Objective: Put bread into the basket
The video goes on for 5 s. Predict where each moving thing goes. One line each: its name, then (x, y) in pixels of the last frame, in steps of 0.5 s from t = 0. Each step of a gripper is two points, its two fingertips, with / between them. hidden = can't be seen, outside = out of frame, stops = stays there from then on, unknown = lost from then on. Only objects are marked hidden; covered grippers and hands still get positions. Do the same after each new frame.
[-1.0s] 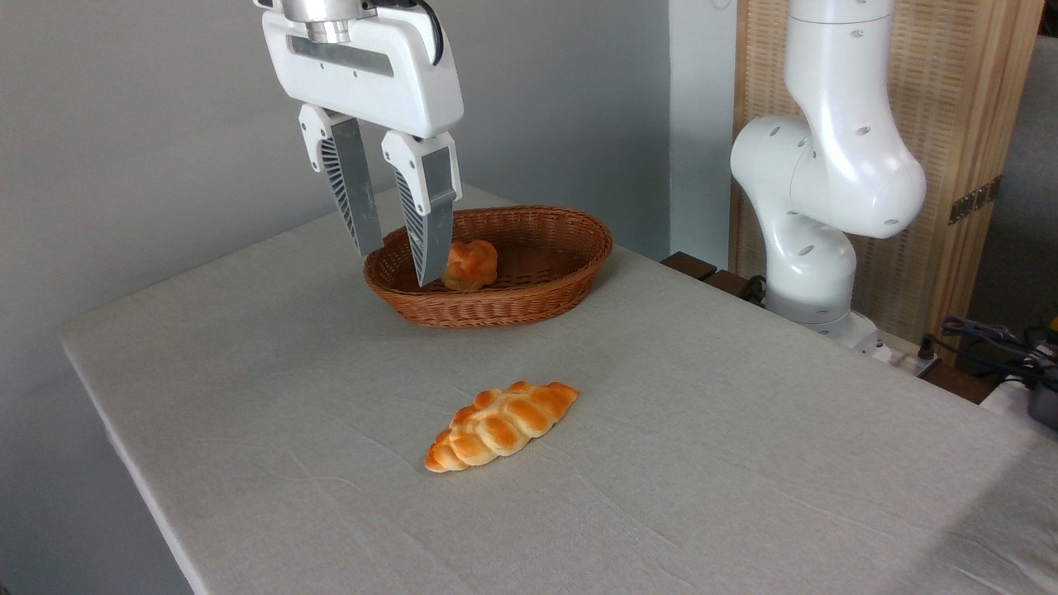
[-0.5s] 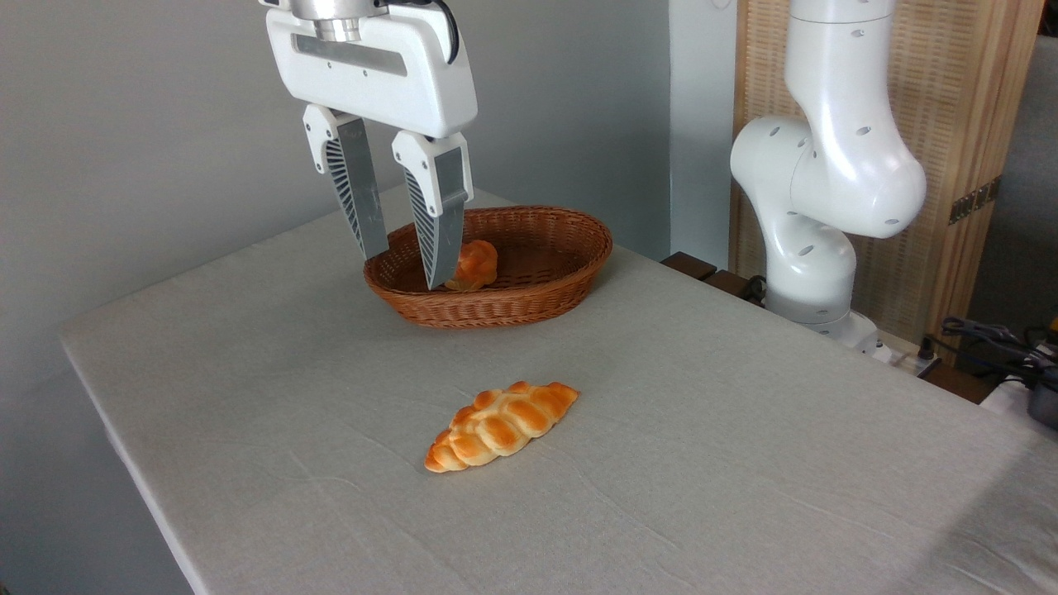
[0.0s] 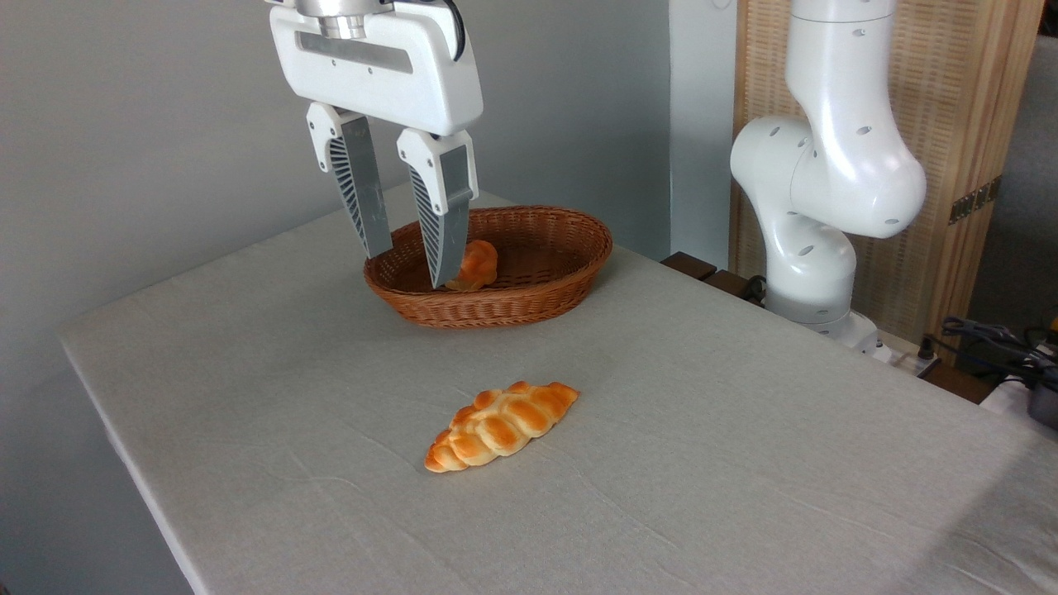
braided golden bread loaf: (501, 425) (501, 425) (501, 425) (501, 425) (501, 425) (501, 425) (500, 424) (500, 424) (499, 422) (495, 411) (478, 336)
white gripper with gray fingers: (372, 258)/(436, 289) (411, 277)/(480, 308) (451, 299)/(517, 334) (477, 327)/(537, 363) (469, 355)/(522, 393) (465, 359)/(512, 398) (470, 373)/(512, 413) (481, 394)/(520, 435) (489, 407)/(522, 445) (489, 397)/(512, 425) (474, 322)/(488, 342)

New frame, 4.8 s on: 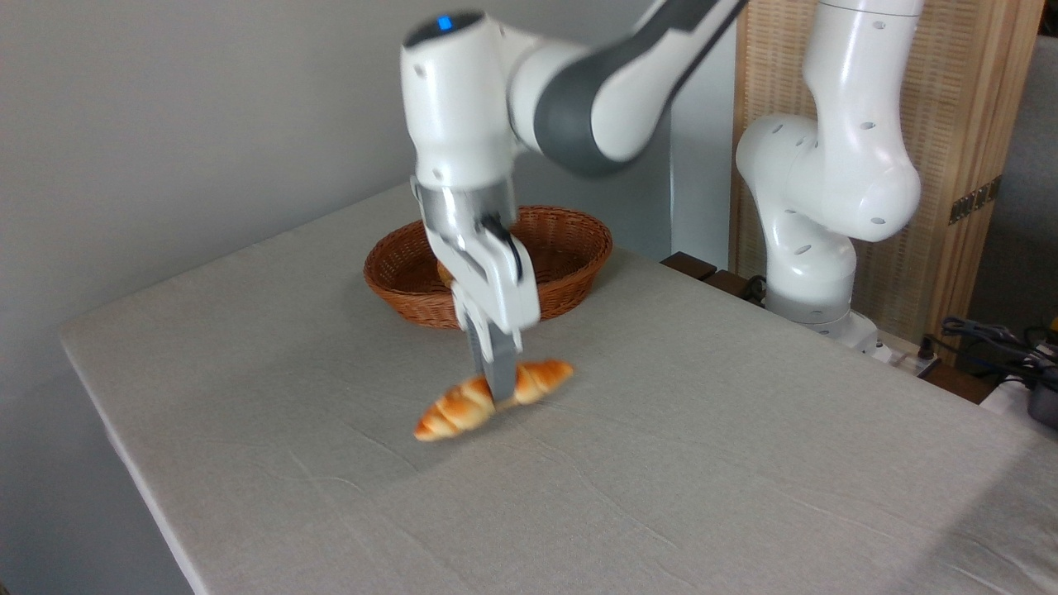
braided golden bread loaf: (491, 397) (458, 244) (494, 240) (509, 250) (513, 263) stops
white gripper with gray fingers: (486, 380)/(503, 402) (456, 234)/(465, 251) (489, 234)/(499, 249) (503, 247)/(514, 264) (495, 245)/(513, 269) (411, 254)/(452, 289) (364, 263)/(414, 303) (361, 261)/(413, 300) (367, 257)/(418, 292) (372, 253)/(423, 284) (391, 267)/(451, 298)

